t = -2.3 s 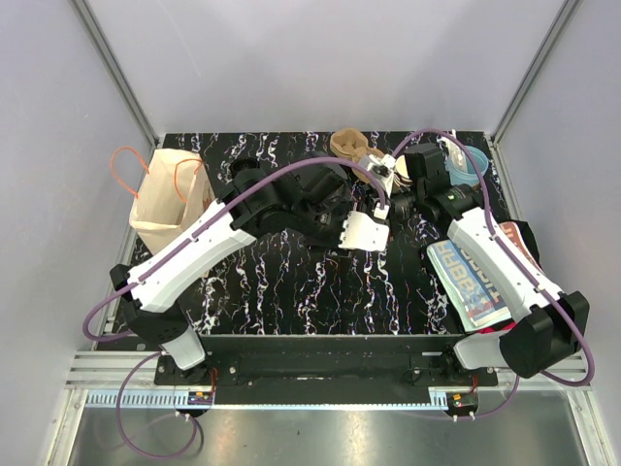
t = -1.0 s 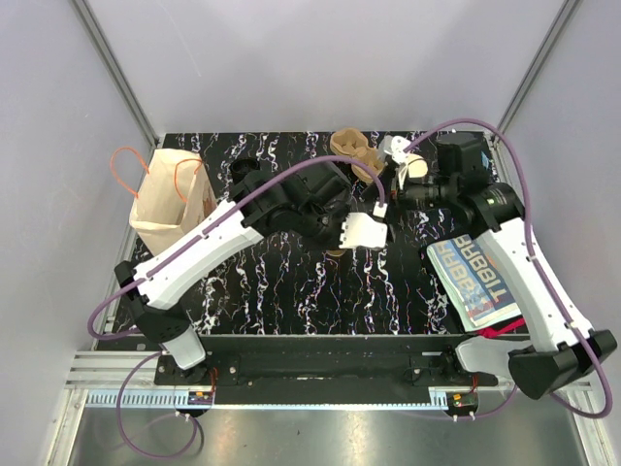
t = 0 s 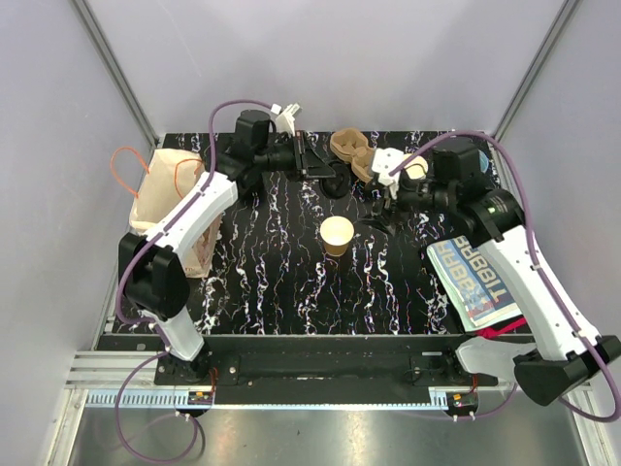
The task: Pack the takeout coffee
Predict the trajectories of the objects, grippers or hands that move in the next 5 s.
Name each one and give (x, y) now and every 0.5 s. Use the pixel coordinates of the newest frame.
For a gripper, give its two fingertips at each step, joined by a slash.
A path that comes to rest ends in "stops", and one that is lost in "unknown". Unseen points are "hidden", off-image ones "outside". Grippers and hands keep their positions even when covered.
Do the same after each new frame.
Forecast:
black cup lid: (336, 182) (345, 188) (346, 188) (346, 188) (346, 188) (346, 188) (345, 188) (346, 191) (351, 204) (343, 221) (339, 224)
robot's left gripper: (331, 173)/(333, 173) (346, 177)/(347, 176) (348, 176)/(349, 175) (348, 177)/(349, 176) (348, 178)/(349, 178) (347, 178)/(348, 177) (345, 178)/(346, 177) (338, 177)/(346, 173) (294, 160)/(314, 166) (278, 186)/(302, 194) (273, 186)/(298, 193)
robot's right gripper: (358, 218)/(365, 188) (346, 209)/(349, 193) (342, 204)/(344, 199) (343, 198)/(343, 198) (346, 203)/(349, 193) (344, 205)/(349, 188) (342, 195)/(343, 194) (344, 198)/(344, 198) (352, 211)/(352, 211) (342, 229)/(342, 229) (336, 232)/(336, 232)

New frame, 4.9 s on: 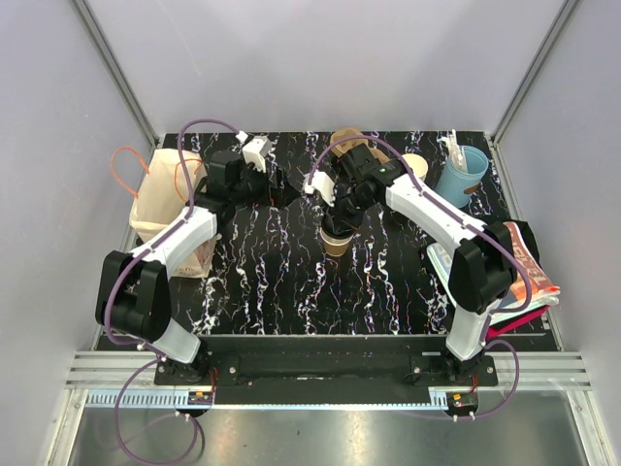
robot's left gripper: (274, 186)/(298, 193) (274, 186)/(298, 193) (274, 186)/(297, 193) (269, 186)/(293, 189) (270, 186)/(293, 189) (271, 186)/(293, 189) (272, 189)/(294, 192) (289, 202)/(309, 205) (310, 210)/(329, 215) (312, 220)/(331, 224) (317, 222)/(333, 225)
robot's right gripper: (336, 230)/(336, 230) (336, 229)/(336, 229) (335, 230)/(335, 230) (334, 234)/(334, 234) (333, 237)/(333, 237) (331, 241)/(333, 233) (332, 237)/(334, 224) (349, 224)/(360, 204) (348, 226)/(361, 213) (352, 220)/(365, 211) (352, 221)/(364, 213)

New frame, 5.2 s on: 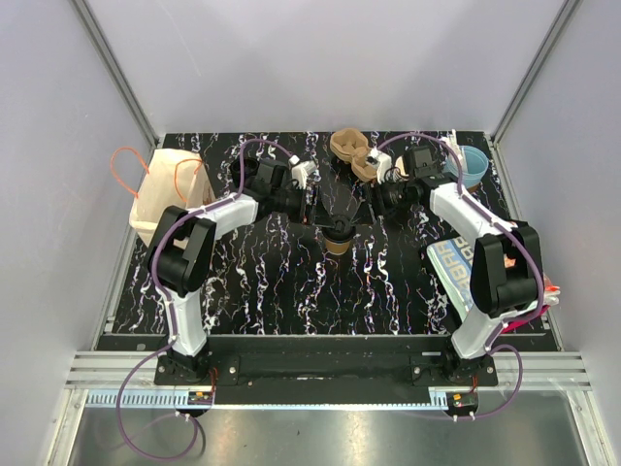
robot's left gripper: (319, 223)/(334, 225) (324, 223)/(336, 225) (329, 222)/(338, 224) (331, 220)/(339, 222) (332, 218)/(339, 220) (332, 218)/(339, 219) (332, 217)/(339, 218) stops
robot's right gripper: (352, 223)/(364, 215) (352, 229)/(361, 225) (352, 229)/(359, 228) (353, 233)/(358, 232) (352, 235)/(356, 236) (350, 235)/(353, 237) (352, 236)/(352, 236) (348, 230)/(353, 234) (340, 235)/(348, 237) (342, 232)/(350, 234) (342, 231)/(351, 233)

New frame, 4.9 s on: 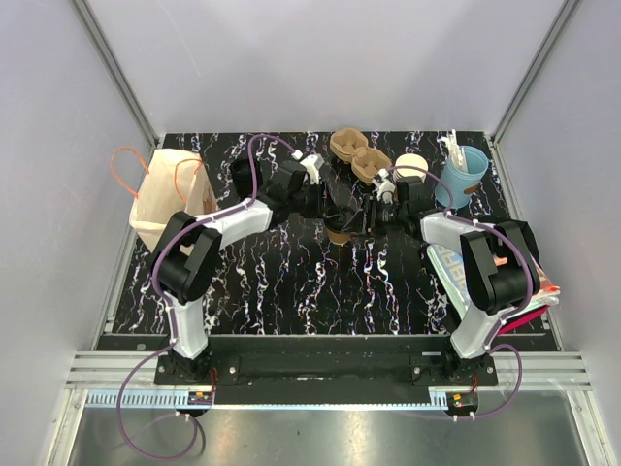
brown paper cup: (339, 226) (339, 229) (339, 232) (340, 234) (339, 235) stops
black cup lid: (339, 219) (339, 222) (339, 225) (340, 228) (339, 229) stops
robot's left gripper: (329, 213)/(337, 214) (327, 213)/(335, 213) (323, 217)/(339, 218) (322, 219)/(338, 220) (320, 221)/(337, 221) (317, 223)/(334, 221) (321, 220)/(335, 218) (310, 217)/(324, 217) (306, 223)/(321, 224) (306, 227)/(319, 227) (309, 229)/(320, 229)
robot's right gripper: (343, 231)/(350, 234) (347, 221)/(355, 223) (348, 210)/(357, 212) (346, 216)/(355, 219) (344, 222)/(350, 223) stops

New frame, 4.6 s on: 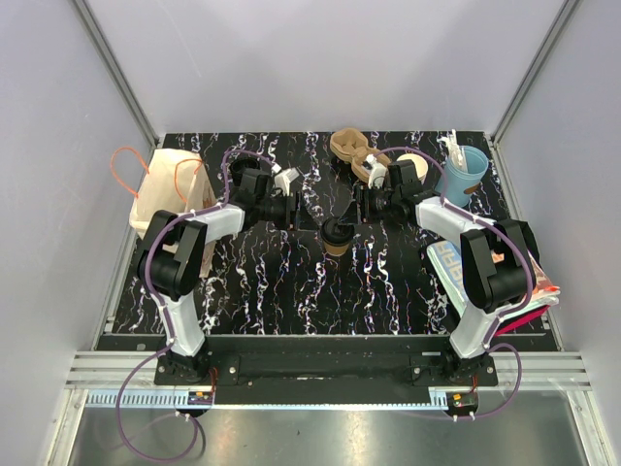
brown paper cup: (337, 238) (338, 240) (340, 241) (343, 242) (346, 241) (349, 241) (352, 241) stops
black cup lid: (337, 231) (338, 233) (341, 235) (344, 235) (348, 235) (351, 236) (354, 238) stops
robot's left gripper: (307, 228)/(319, 228) (311, 232)/(321, 231) (317, 236)/(327, 236) (320, 238)/(328, 238) (328, 238)/(335, 240) (320, 235)/(332, 239) (323, 216)/(338, 222) (319, 215)/(336, 222) (299, 182)/(319, 197) (241, 152)/(271, 171) (209, 167)/(242, 184)
robot's right gripper: (340, 222)/(349, 221) (340, 223)/(348, 222) (340, 223)/(348, 222) (341, 223)/(348, 222) (344, 222)/(351, 220) (346, 221)/(354, 220) (344, 223)/(354, 220) (345, 213)/(362, 207) (362, 214)/(377, 191) (359, 236)/(366, 210) (355, 241)/(357, 222)

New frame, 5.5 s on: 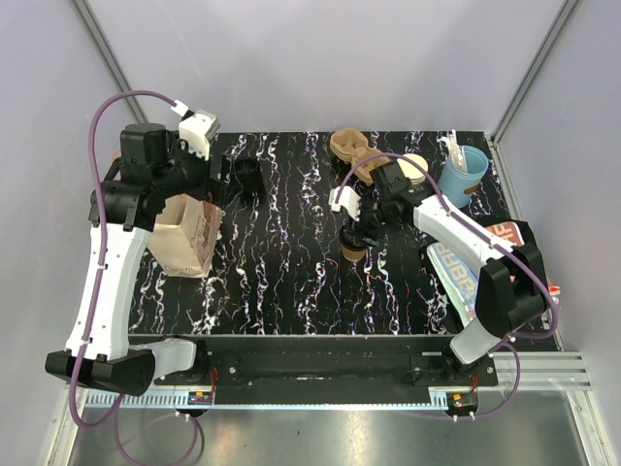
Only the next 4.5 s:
brown paper cup: (355, 241) (355, 239) (356, 236) (360, 230) (363, 224) (364, 221) (365, 220) hidden hidden hidden
black cup lid: (356, 235) (356, 234) (357, 231) (362, 226) (366, 222) (368, 219) (369, 218) hidden hidden hidden
paper bag with orange handles: (176, 213) (176, 213) (176, 213) (176, 213) (176, 213) (176, 213) (182, 213) (240, 220) (290, 222) (322, 228)
robot's left gripper: (208, 171)/(241, 187) (207, 171)/(240, 186) (207, 171)/(240, 186) (191, 164)/(228, 180) (165, 155)/(207, 171) (178, 166)/(198, 174) (202, 169)/(202, 169) (266, 169)/(266, 169) (339, 187)/(339, 187) (358, 190)/(364, 203)
robot's right gripper: (356, 243)/(358, 228) (355, 245)/(356, 235) (355, 242)/(355, 241) (359, 226)/(359, 226) (364, 221)/(365, 221) (367, 229)/(367, 228) (368, 226)/(368, 225) (379, 195)/(379, 195) (417, 169)/(418, 169) (431, 156)/(431, 155)

